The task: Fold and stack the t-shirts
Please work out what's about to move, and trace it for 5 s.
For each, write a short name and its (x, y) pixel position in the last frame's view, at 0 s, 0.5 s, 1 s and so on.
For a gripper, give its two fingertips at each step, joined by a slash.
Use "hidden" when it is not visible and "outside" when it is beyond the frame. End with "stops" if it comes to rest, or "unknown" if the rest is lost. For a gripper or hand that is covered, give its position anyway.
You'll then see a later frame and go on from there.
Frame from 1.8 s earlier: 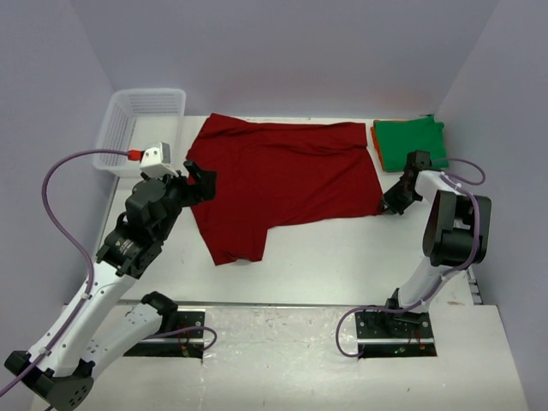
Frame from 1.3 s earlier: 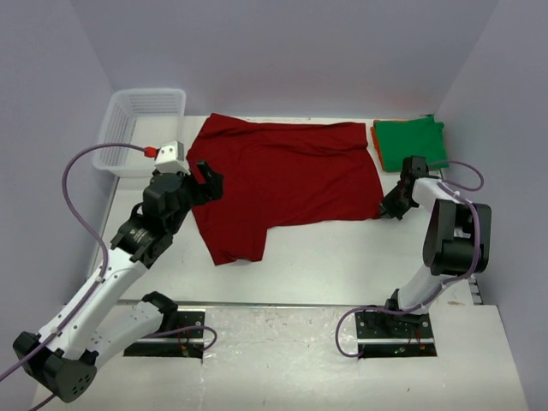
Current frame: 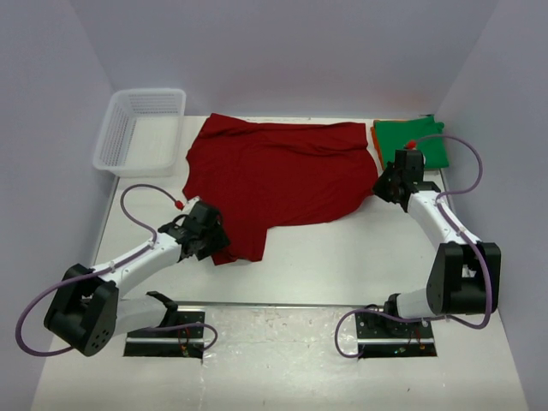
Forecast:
robot's left gripper: (213, 251)/(228, 243) (218, 247)/(229, 241) (215, 256)/(224, 251) (214, 256)/(222, 252) (216, 254)/(221, 252) (212, 251)/(224, 246) (213, 251)/(222, 248) (216, 249)/(216, 249) (216, 246)/(216, 246) stops

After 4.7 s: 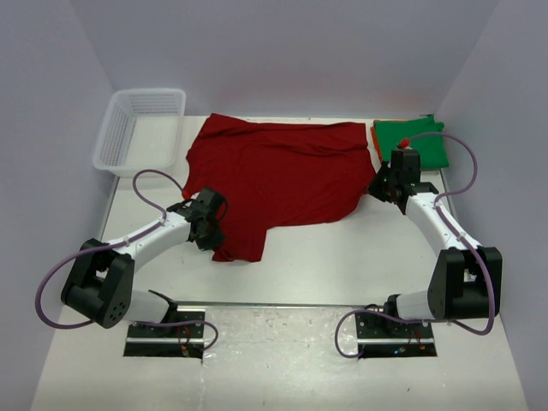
red t-shirt: (272, 178) (272, 177) (271, 176) (269, 170) (248, 190) (243, 213) (275, 191) (271, 128) (237, 142) (232, 211) (267, 213)
robot's left gripper: (218, 246)/(218, 246) (216, 238)/(216, 238) (208, 223)/(208, 223) (186, 181)/(186, 181) (90, 119)/(90, 119) (28, 81)/(28, 81) (192, 20)/(192, 20) (172, 8)/(172, 8) (32, 23)/(32, 23) (134, 11)/(134, 11) (228, 75)/(228, 75)
robot's right gripper: (366, 189)/(366, 189) (364, 189)/(364, 189) (366, 183)/(366, 183) (378, 134)/(378, 134) (398, 106)/(398, 106) (431, 121)/(431, 121) (375, 59)/(375, 59) (388, 55)/(388, 55) (413, 107)/(413, 107) (380, 124)/(380, 124) (355, 123)/(355, 123)

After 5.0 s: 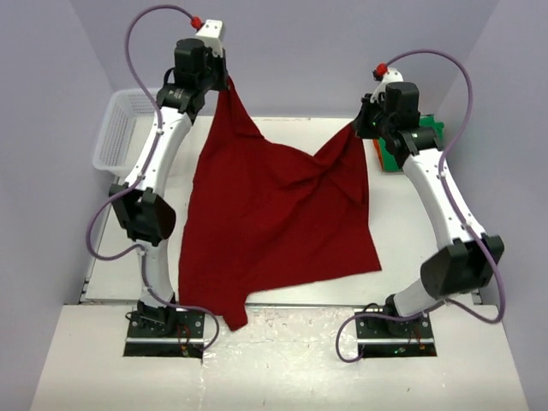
red t-shirt: (266, 214) (286, 179) (274, 151) (277, 177) (281, 204) (289, 213) (298, 220) (306, 222) (281, 171) (284, 131) (299, 164)
robot's left gripper: (227, 72)/(227, 72) (229, 84)/(229, 84) (201, 49)/(201, 49) (67, 54)/(67, 54) (220, 21)/(220, 21) (158, 22)/(158, 22) (80, 47)/(80, 47) (56, 55)/(56, 55) (103, 26)/(103, 26) (74, 27)/(74, 27) outside
robot's right gripper: (354, 123)/(354, 123) (363, 118)/(363, 118) (349, 88)/(349, 88) (454, 118)/(454, 118) (356, 91)/(356, 91) (401, 72)/(401, 72) (446, 123)/(446, 123) (512, 101)/(512, 101) (444, 48)/(444, 48) (487, 38)/(487, 38) outside

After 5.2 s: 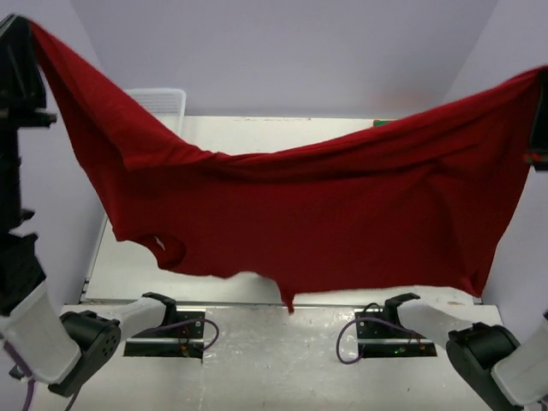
red t-shirt: (303, 193) (293, 148) (276, 62) (276, 142) (277, 204) stops
robot's left gripper: (25, 9)/(25, 9) outside outside (197, 172)/(197, 172) (192, 212)/(192, 212) (187, 205)/(187, 205) (197, 198)/(197, 198) (199, 188)/(199, 188) (201, 193)/(201, 193) (176, 190)/(204, 181) (186, 212)/(203, 205)
robot's right gripper: (544, 56)/(544, 56) (405, 2)/(405, 2) (411, 19)/(411, 19) (357, 175)/(357, 175) (365, 207)/(365, 207) (376, 216)/(376, 216) (387, 224)/(387, 224) (391, 227)/(391, 227) (388, 228)/(388, 228) (385, 222)/(385, 222) (387, 216)/(387, 216)

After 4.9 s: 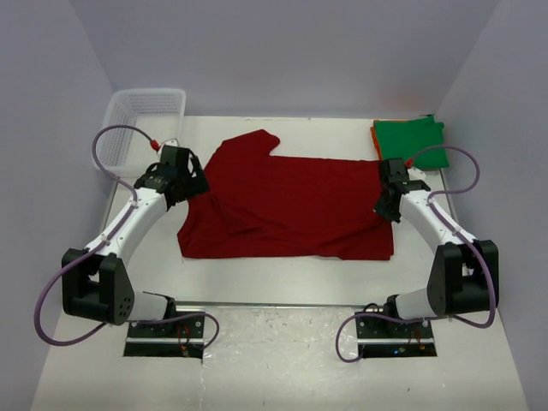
red t-shirt: (281, 204) (281, 203) (281, 203) (280, 203) (272, 205) (258, 210) (250, 212) (250, 212) (250, 212) (253, 211) (255, 210)
robot's left gripper: (176, 198)/(203, 188) (201, 213)/(203, 213) (209, 217)/(209, 217) (208, 242)/(208, 242) (199, 243)/(199, 243) (176, 244)/(176, 244) (169, 245)/(169, 245) stops
robot's right gripper: (385, 216)/(385, 216) (384, 216)/(386, 217) (362, 194)/(362, 194) (356, 193)/(356, 193) (347, 203)/(347, 203) (341, 212)/(354, 215) (347, 235)/(360, 240) (344, 235)/(352, 239) (344, 238)/(350, 241) (354, 233)/(354, 233) (365, 233)/(365, 233)

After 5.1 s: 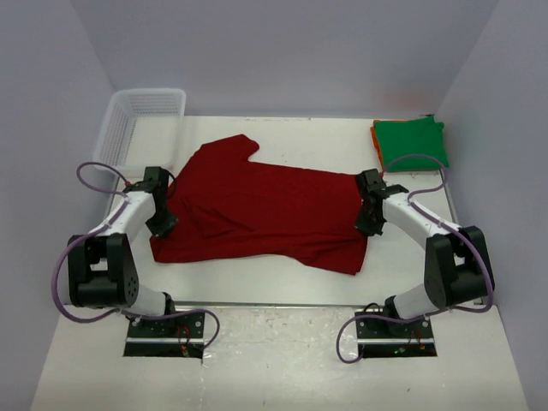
robot's left gripper: (165, 236)/(165, 236) (191, 224)/(200, 220) (192, 204)/(200, 201) (174, 205)/(181, 201) (176, 199)/(182, 195) (178, 200)/(182, 198) (176, 197)/(176, 197) (162, 156)/(162, 156) (165, 178)/(165, 178) (170, 182)/(170, 182) (172, 184)/(172, 184)
robot's right gripper: (364, 234)/(364, 234) (359, 229)/(359, 229) (355, 227)/(355, 227) (355, 227)/(355, 227) (354, 227)/(354, 227) (355, 227)/(355, 227) (356, 225)/(356, 225) (358, 197)/(358, 197) (342, 217)/(342, 217) (338, 217)/(344, 218) (342, 220)/(348, 222)

